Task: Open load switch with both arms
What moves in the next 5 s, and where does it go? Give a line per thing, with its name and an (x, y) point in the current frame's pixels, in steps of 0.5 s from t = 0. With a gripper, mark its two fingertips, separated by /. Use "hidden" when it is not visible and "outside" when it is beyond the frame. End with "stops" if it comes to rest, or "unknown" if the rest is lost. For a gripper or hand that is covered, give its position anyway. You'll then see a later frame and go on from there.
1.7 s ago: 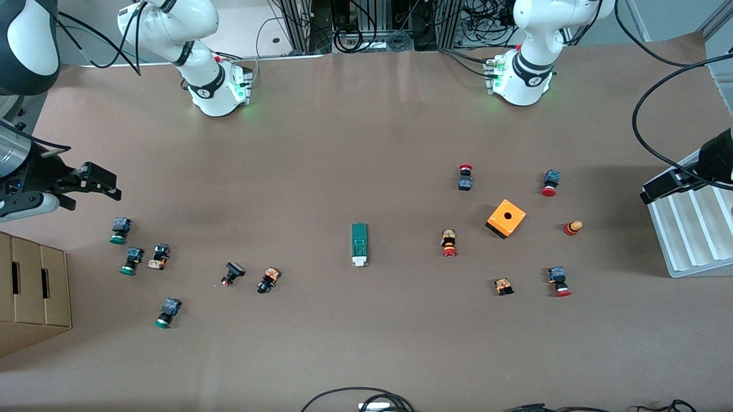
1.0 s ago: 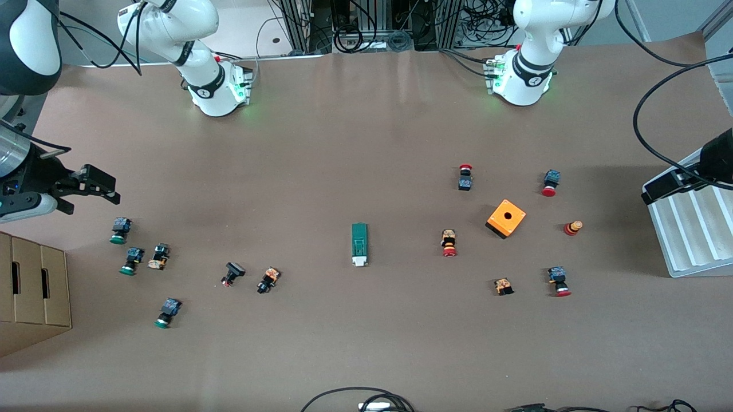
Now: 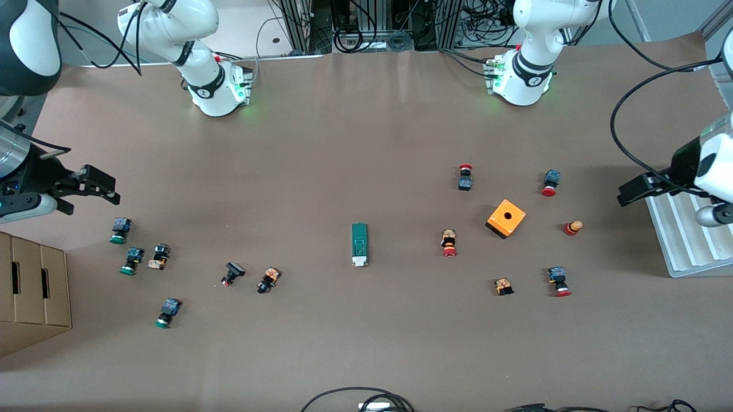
robot's left gripper: (621, 202)/(666, 192) (594, 202)/(639, 195) (547, 195)/(594, 192) (494, 182)/(542, 181) (420, 145)/(467, 136) (369, 144)/(411, 133) (339, 153)/(376, 142) (331, 173)/(365, 165) (324, 193)/(358, 188) (328, 212)/(360, 210) (341, 228)/(371, 226)
robot's right gripper: (75, 211)/(118, 202) (75, 211)/(118, 202) (75, 211)/(117, 202) (75, 211)/(117, 202) (75, 211)/(117, 202) (75, 211)/(118, 202) (75, 211)/(118, 202) (75, 211)/(118, 202) (95, 219)/(135, 210) (129, 227)/(167, 217) (165, 234)/(202, 233)

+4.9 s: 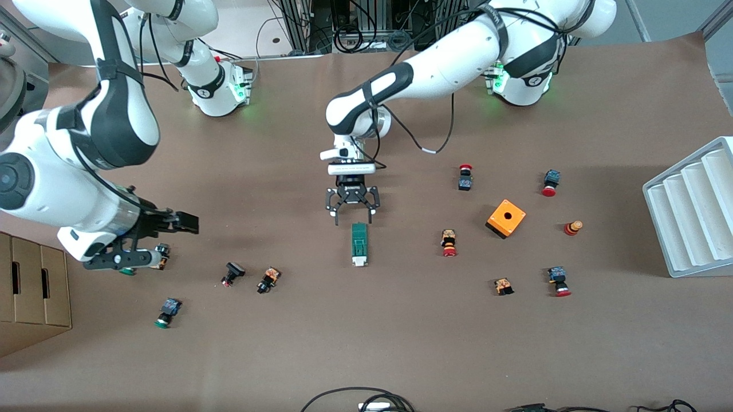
robot's left gripper: (338, 226)/(368, 224) (346, 232)/(375, 230) (347, 236)/(376, 233) (348, 237)/(377, 234) (343, 241)/(373, 237) (345, 241)/(374, 238) (345, 244)/(374, 240) (346, 245)/(372, 241) (346, 245)/(372, 241) (341, 241)/(370, 237) (341, 236)/(370, 231)
robot's right gripper: (160, 234)/(197, 230) (202, 237)/(237, 243) (247, 241)/(278, 258) (287, 241)/(311, 266) (305, 240)/(324, 268) (323, 241)/(338, 270) (340, 246)/(352, 274) (350, 242)/(355, 274) (347, 247)/(351, 277) (357, 258)/(359, 281) (362, 256)/(364, 277)

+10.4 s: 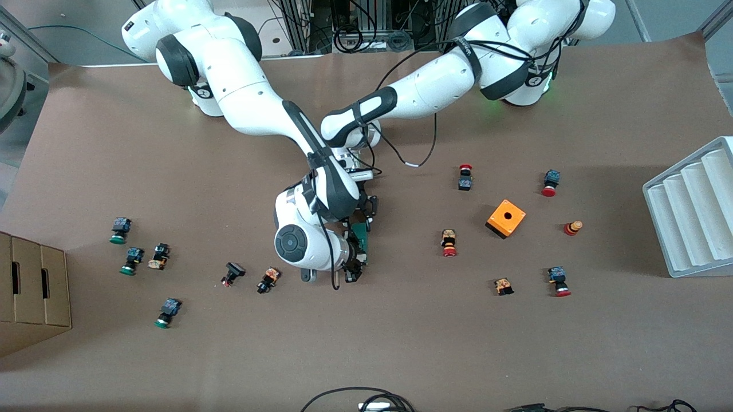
robot's right gripper: (363, 255)/(364, 265) (363, 253)/(364, 263) (363, 252)/(364, 262) (363, 251)/(364, 261) (362, 243)/(363, 253) (361, 242)/(362, 252) (361, 241)/(362, 251) (361, 241)/(362, 250) (361, 236)/(362, 245) (360, 231)/(361, 240) (360, 228)/(361, 237)

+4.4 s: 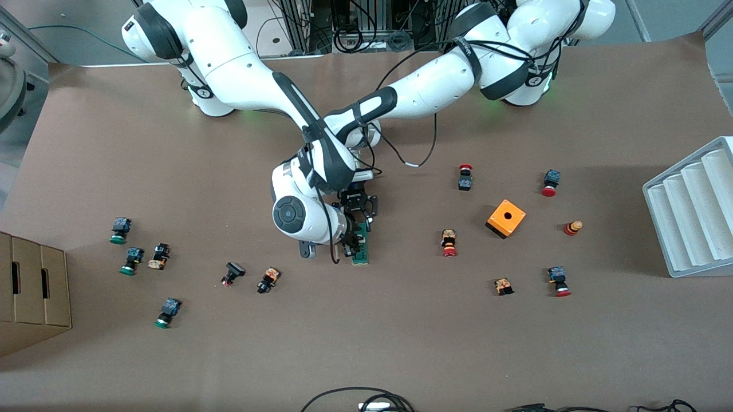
robot's right gripper: (360, 231)/(361, 240) (360, 229)/(361, 237) (358, 228)/(360, 236) (358, 229)/(360, 236) (359, 230)/(360, 232) (359, 230)/(360, 232) (359, 229)/(360, 231) (357, 230)/(358, 238) (329, 224)/(338, 253) (259, 223)/(281, 250) (181, 223)/(212, 237)

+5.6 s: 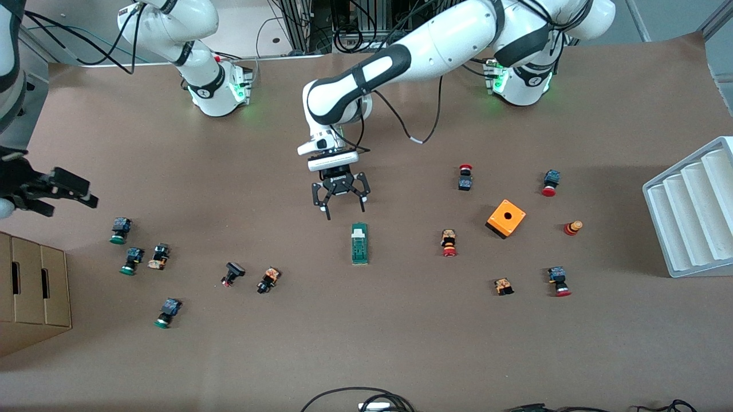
robot's left gripper: (331, 221)/(362, 213) (327, 207)/(361, 198) (332, 193)/(369, 184) (345, 181)/(388, 175) (377, 170)/(425, 167) (426, 175)/(479, 174) (474, 186)/(528, 185) (555, 201)/(610, 200) (614, 210)/(664, 205) (652, 203)/(696, 193) (651, 194)/(695, 183)
robot's right gripper: (58, 213)/(98, 206) (44, 206)/(87, 195) (41, 207)/(85, 196) (37, 208)/(81, 197) (38, 209)/(82, 198) (38, 211)/(82, 200) stops

